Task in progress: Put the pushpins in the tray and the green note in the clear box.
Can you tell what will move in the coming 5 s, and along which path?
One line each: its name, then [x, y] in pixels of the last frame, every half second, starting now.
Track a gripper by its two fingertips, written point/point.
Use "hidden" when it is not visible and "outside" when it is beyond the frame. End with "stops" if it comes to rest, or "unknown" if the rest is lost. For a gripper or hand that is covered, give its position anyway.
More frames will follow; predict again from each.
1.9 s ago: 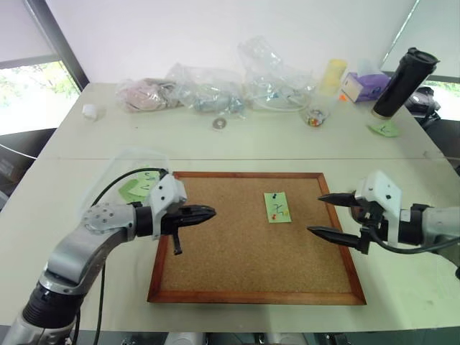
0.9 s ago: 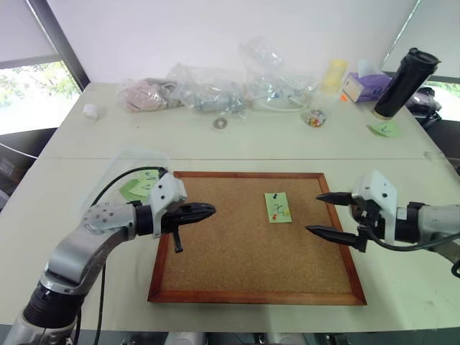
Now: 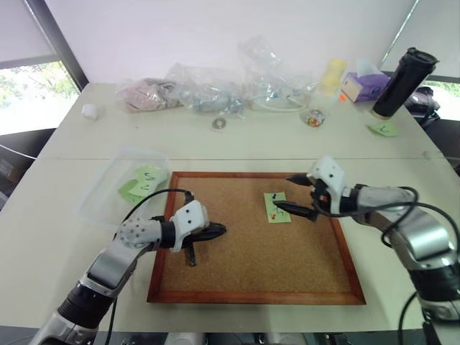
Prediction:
dark blue pushpin: [275, 196] [273, 196] [280, 187] [292, 173] [325, 175] [363, 197] hidden hidden hidden hidden [380, 208]
right gripper: [272, 203]/[285, 179] [268, 204]/[278, 187] [276, 189]/[280, 182] [289, 173]/[291, 169] [323, 174]/[324, 172] [360, 197]/[362, 195] [356, 205]/[378, 199] [350, 201]/[377, 194] [312, 204]/[332, 186] [289, 213]/[300, 197] [284, 213]/[288, 207]

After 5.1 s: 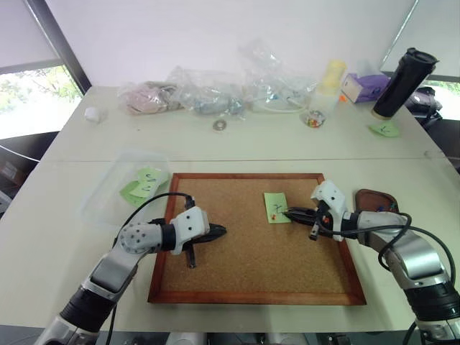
yellow pushpin: [285, 212] [318, 206] [359, 200] [375, 199] stops
red pushpin: [273, 217] [274, 217] [276, 218] [277, 218] [277, 218] [277, 218] [277, 218] [277, 218] [277, 218] [273, 210] [268, 207]
green paper note: [277, 208] [278, 208] [279, 208] [280, 208] [280, 208] [280, 208] [280, 208] [280, 208] [280, 208] [276, 201] [271, 197]
left gripper: [227, 231]/[226, 228] [228, 231]/[227, 228] [229, 231]/[228, 228] [230, 231]/[229, 228] [230, 231]/[229, 228] [230, 231]/[229, 228] [230, 231]/[228, 228] [229, 231]/[228, 228] [230, 231]/[229, 228] [239, 216]/[232, 209] [250, 197]/[237, 185]
right gripper: [283, 213]/[286, 209] [316, 207]/[318, 204] [358, 200]/[359, 198] [369, 203]/[379, 198] [354, 208]/[380, 198] [310, 211]/[330, 194] [271, 227]/[284, 206] [269, 224]/[276, 210] [273, 218]/[275, 215] [269, 211]/[271, 208] [265, 209]/[266, 205]

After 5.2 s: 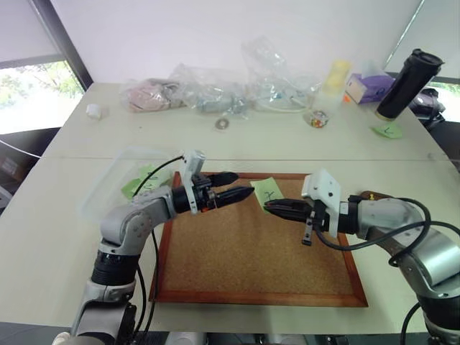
red pushpin: [267, 206] [264, 206] [262, 205] [295, 205] [335, 205] [376, 205] hidden hidden hidden hidden hidden
green paper note: [269, 195] [266, 194] [264, 195] [246, 190] [224, 183] [202, 175] [183, 171] [164, 168] [146, 169] [133, 182] [130, 187]
left gripper: [254, 189]/[239, 176] [260, 182]/[252, 179] [260, 183]/[257, 182] [244, 178]/[241, 176] [223, 170]/[221, 168] [203, 162]/[201, 160] [183, 157]/[181, 155] [163, 154]/[161, 151] [144, 154]/[142, 152] [137, 179]/[125, 168] [131, 160]/[109, 141]
right gripper: [263, 208]/[264, 203] [260, 207]/[261, 203] [259, 207]/[260, 202] [291, 206]/[293, 202] [332, 205]/[334, 202] [373, 205]/[375, 203] [346, 203]/[364, 188] [315, 202]/[331, 179] [277, 207]/[289, 176] [256, 217]/[263, 182] [256, 218]/[261, 183]

